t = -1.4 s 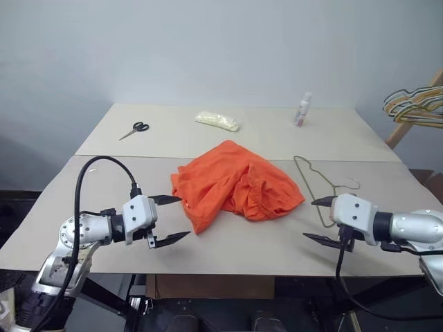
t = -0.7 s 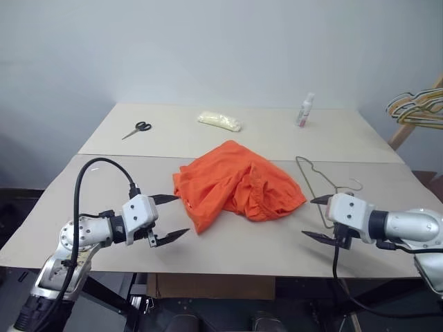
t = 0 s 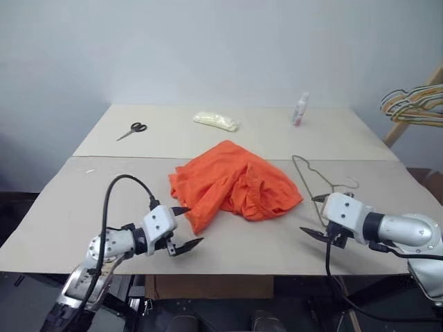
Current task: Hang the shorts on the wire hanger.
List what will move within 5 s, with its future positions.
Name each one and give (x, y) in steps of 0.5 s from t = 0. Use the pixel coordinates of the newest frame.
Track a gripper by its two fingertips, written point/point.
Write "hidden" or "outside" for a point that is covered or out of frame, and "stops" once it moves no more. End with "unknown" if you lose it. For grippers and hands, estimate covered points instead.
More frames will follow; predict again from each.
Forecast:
orange shorts: (230, 185) (227, 185) (224, 185) (225, 185) (226, 185) (225, 197) (222, 194) (232, 165) (239, 141) (228, 149) (217, 157)
green wire hanger: (320, 187) (318, 187) (315, 186) (318, 186) (320, 187) (318, 186) (314, 185) (309, 183) (303, 180) stops
left gripper: (191, 209)/(204, 238) (187, 209)/(194, 227) (182, 210)/(185, 217) (179, 213)/(179, 215) (177, 215)/(177, 217) (154, 234)/(154, 236) (168, 195)/(168, 197) (168, 163)/(169, 165) (188, 156)/(188, 158) (189, 175)/(200, 183) (190, 194)/(212, 207)
right gripper: (311, 199)/(299, 227) (294, 189)/(282, 216) (277, 178)/(264, 206) (255, 176)/(243, 201) (249, 188)/(245, 195) (267, 214)/(266, 221) (270, 181)/(270, 185) (260, 128)/(259, 131) (246, 77)/(244, 80) (231, 95)/(230, 98) (217, 113)/(215, 115)

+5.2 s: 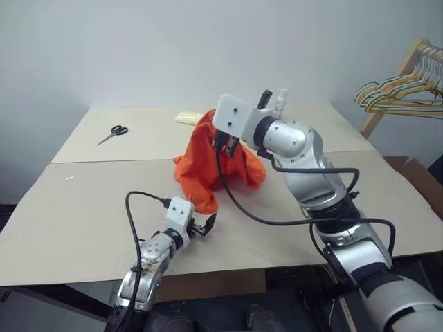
orange shorts: (215, 158) (215, 160) (216, 162) (216, 162) (215, 137) (210, 120) (195, 160) (190, 211) stops
left gripper: (191, 199)/(217, 213) (189, 202)/(205, 211) (187, 205)/(193, 209) (171, 186)/(172, 188) (166, 131)/(167, 133) (152, 94)/(154, 96) (128, 173)/(128, 175) (137, 264)/(131, 275) (154, 244)/(144, 272) (185, 194)/(189, 235) (203, 197)/(206, 237)
right gripper: (214, 116)/(213, 119) (217, 121)/(216, 123) (220, 125)/(219, 128) (234, 135)/(233, 137) (240, 99)/(239, 102) (248, 81)/(247, 84) (253, 152)/(252, 155) (251, 218)/(256, 228) (268, 201)/(273, 224) (289, 166)/(277, 188) (291, 176)/(281, 191)

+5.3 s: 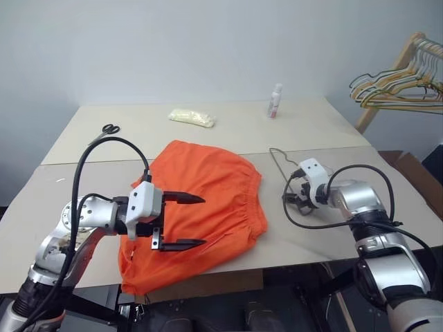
green wire hanger: (298, 178) (291, 179) (283, 167) (255, 144) (227, 120) (211, 112) (192, 106) (179, 102) (181, 106) (183, 109) (201, 120)
left gripper: (206, 201)/(207, 241) (204, 195)/(207, 232) (202, 173)/(209, 203) (206, 144)/(211, 161) (209, 114)/(212, 119) (200, 107)/(201, 109) (178, 101)/(180, 104) (163, 98)/(165, 102) (165, 100)/(167, 103) (168, 101)/(169, 104) (175, 113)/(177, 123)
right gripper: (292, 188)/(283, 197) (290, 195)/(286, 200) (282, 192)/(280, 195) (262, 179)/(260, 182) (242, 165)/(240, 168) (240, 168)/(238, 174) (243, 177)/(239, 189) (239, 182)/(235, 198) (230, 186)/(227, 196) (220, 190)/(219, 195) (226, 198)/(226, 200)

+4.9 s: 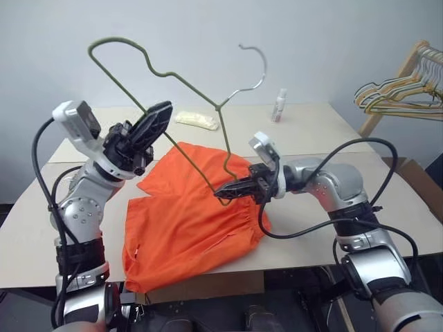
orange shorts: (194, 213) (196, 213) (197, 213) (196, 213) (197, 212) (201, 210) (201, 208) (195, 205) stops
green wire hanger: (186, 111) (261, 154) (311, 203) (318, 235) (312, 227) (304, 219) (301, 217) (291, 213) (291, 216) (284, 212) (288, 211)
left gripper: (170, 101)/(172, 107) (195, 163)/(196, 186) (210, 204)/(209, 239) (212, 211)/(208, 247) (213, 210)/(209, 246) (210, 210)/(207, 246) (209, 209)/(207, 245) (210, 209)/(208, 244) (211, 211)/(209, 246) stops
right gripper: (214, 193)/(214, 195) (275, 219)/(275, 221) (322, 256)/(322, 259) (338, 284)/(338, 287) (331, 274)/(331, 277) (319, 261)/(319, 264) (317, 257)/(317, 260) (311, 255)/(311, 257) (312, 258)/(312, 261) (310, 259)/(310, 262) (313, 259)/(313, 262)

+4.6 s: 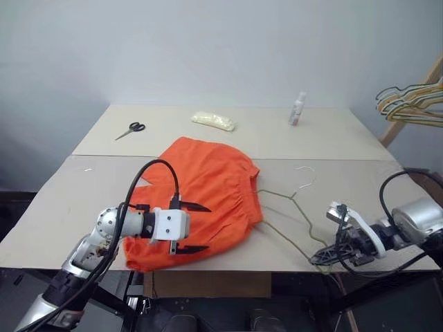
orange shorts: (192, 204) (196, 205) (199, 206) (200, 207) (199, 207) (200, 206) (205, 201) (205, 197) (196, 204) (192, 208) (191, 209)
green wire hanger: (282, 211) (289, 211) (296, 211) (300, 207) (291, 200) (278, 189) (269, 173) (258, 164) (239, 171) (228, 175) (225, 175)
left gripper: (212, 211)/(209, 246) (212, 212)/(209, 248) (213, 214)/(209, 249) (213, 215)/(209, 250) (213, 216)/(209, 251) (213, 216)/(210, 251) (215, 195)/(216, 232) (210, 141)/(217, 180) (202, 124)/(201, 159) (203, 149)/(194, 179) (204, 163)/(197, 181)
right gripper: (309, 259)/(309, 262) (314, 259)/(314, 262) (320, 259)/(320, 262) (318, 248)/(318, 251) (307, 241)/(307, 244) (290, 226)/(290, 228) (284, 214)/(284, 216) (278, 205)/(278, 207) (269, 201)/(269, 203) (264, 200)/(264, 203) (262, 198)/(262, 201)

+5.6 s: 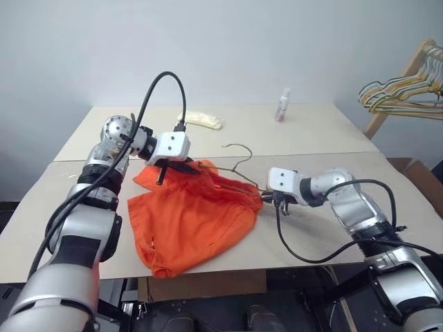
orange shorts: (191, 211) (187, 209) (180, 210) (181, 207) (195, 212) (213, 217) (224, 210) (226, 207) (226, 210) stops
green wire hanger: (224, 176) (219, 165) (219, 160) (219, 154) (215, 159) (210, 165) (214, 166) (216, 167) (217, 169) stops
left gripper: (199, 172)/(199, 174) (193, 163)/(192, 165) (195, 160)/(195, 162) (193, 156)/(192, 158) (188, 161)/(187, 163) (181, 167)/(180, 169) (186, 163)/(186, 165) (192, 163)/(192, 165) (195, 166)/(194, 168) stops
right gripper: (260, 193)/(260, 199) (296, 176)/(281, 196) (251, 205)/(237, 215) (239, 202)/(237, 205) (258, 200)/(257, 203) (280, 199)/(280, 202) (282, 180)/(282, 182) (274, 172)/(274, 175) (269, 170)/(264, 182) (266, 172)/(257, 190) (263, 177)/(255, 186)

